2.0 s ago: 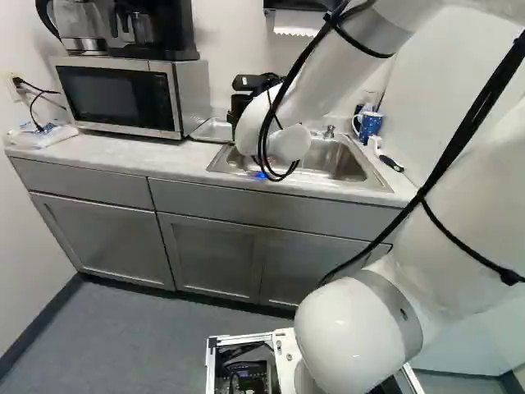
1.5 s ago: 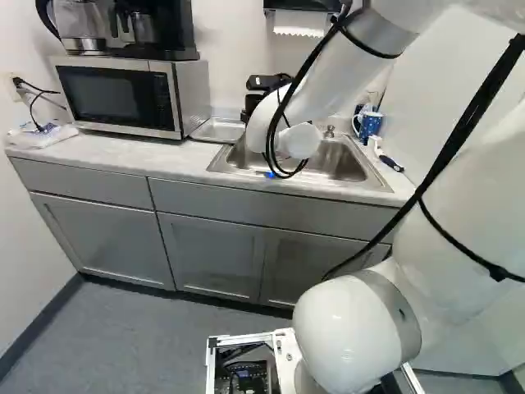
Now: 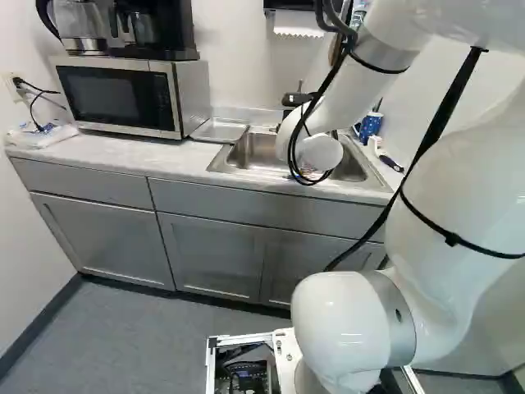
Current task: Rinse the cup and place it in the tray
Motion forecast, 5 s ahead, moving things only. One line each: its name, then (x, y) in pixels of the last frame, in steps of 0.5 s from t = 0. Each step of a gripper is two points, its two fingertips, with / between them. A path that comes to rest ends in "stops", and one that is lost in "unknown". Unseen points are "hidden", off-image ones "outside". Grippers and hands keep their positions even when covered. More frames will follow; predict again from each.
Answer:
black robot gripper: (281, 127)/(302, 129) (291, 131)/(313, 133) (297, 132)/(318, 134) stops

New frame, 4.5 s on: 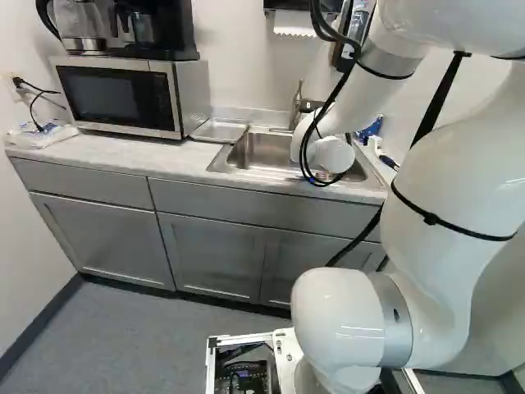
black robot gripper: (299, 132)/(320, 134) (299, 132)/(320, 134) (299, 132)/(320, 134) (299, 132)/(320, 134) (299, 132)/(320, 134) (299, 132)/(320, 134) (299, 132)/(320, 134) (296, 132)/(317, 134) (291, 132)/(312, 134) (280, 133)/(301, 134) (268, 130)/(290, 132)

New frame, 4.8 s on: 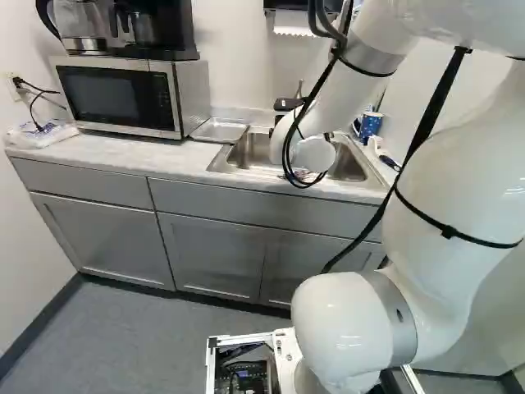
dark blue cup: (284, 135) (272, 131) (259, 126) (253, 124) (250, 123) (248, 123) (245, 124) (243, 123) stops
black robot gripper: (273, 132)/(294, 134) (261, 127)/(283, 129) (249, 123)/(271, 124) (243, 120)/(264, 123) (241, 118)/(261, 124) (240, 116)/(258, 126) (241, 112)/(255, 129) (243, 110)/(251, 130) (247, 109)/(249, 130) (249, 109)/(246, 130) (252, 111)/(243, 130)

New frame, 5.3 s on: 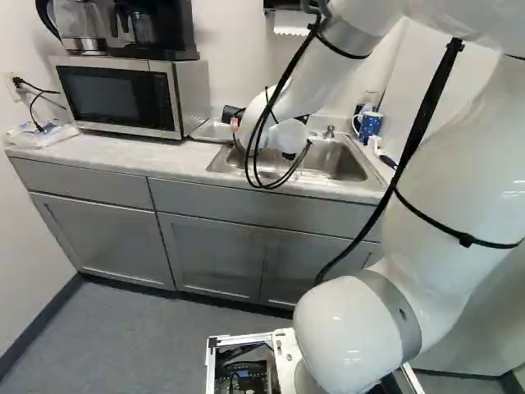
black robot gripper: (253, 112)/(241, 130) (255, 113)/(240, 128) (255, 113)/(240, 128) (255, 113)/(240, 128) (255, 113)/(240, 128) (253, 112)/(241, 130) (251, 111)/(244, 130) (248, 110)/(247, 130) (246, 110)/(250, 130) (243, 111)/(252, 130) (240, 113)/(255, 128)

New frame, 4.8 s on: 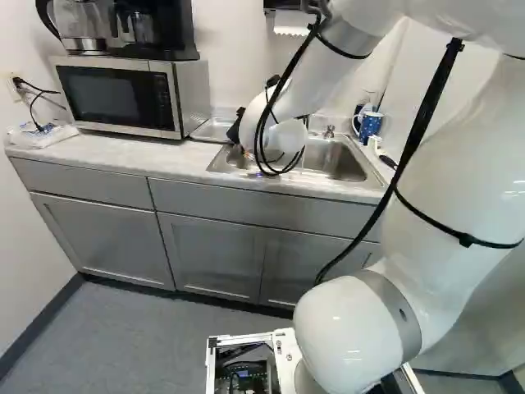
dark blue cup: (244, 124) (247, 123) (249, 123) (249, 123) (248, 117) (242, 110) (234, 107) (231, 108) (230, 110) (229, 113) (228, 116)
black robot gripper: (241, 112)/(254, 130) (239, 115)/(257, 126) (239, 119)/(259, 123) (239, 120)/(260, 121) (237, 114)/(259, 116) (231, 107)/(252, 109) (224, 104)/(244, 106) (221, 105)/(241, 106) (220, 106)/(240, 108) (218, 109)/(240, 110) (217, 112)/(240, 113)

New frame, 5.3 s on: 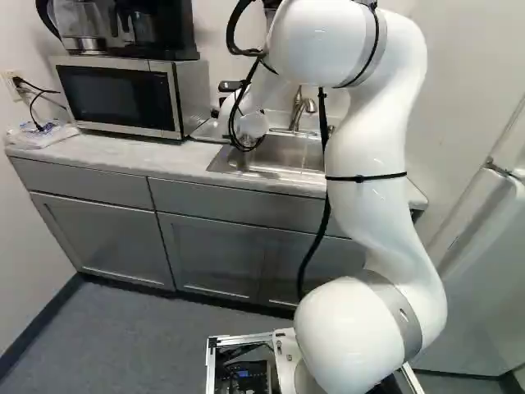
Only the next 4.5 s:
black robot gripper: (216, 113)/(240, 115) (212, 112)/(245, 113) (212, 103)/(247, 105) (212, 95)/(247, 97) (212, 88)/(248, 89) (215, 80)/(251, 82) (220, 74)/(256, 76) (228, 68)/(265, 70) (240, 65)/(276, 67) (247, 67)/(284, 68)

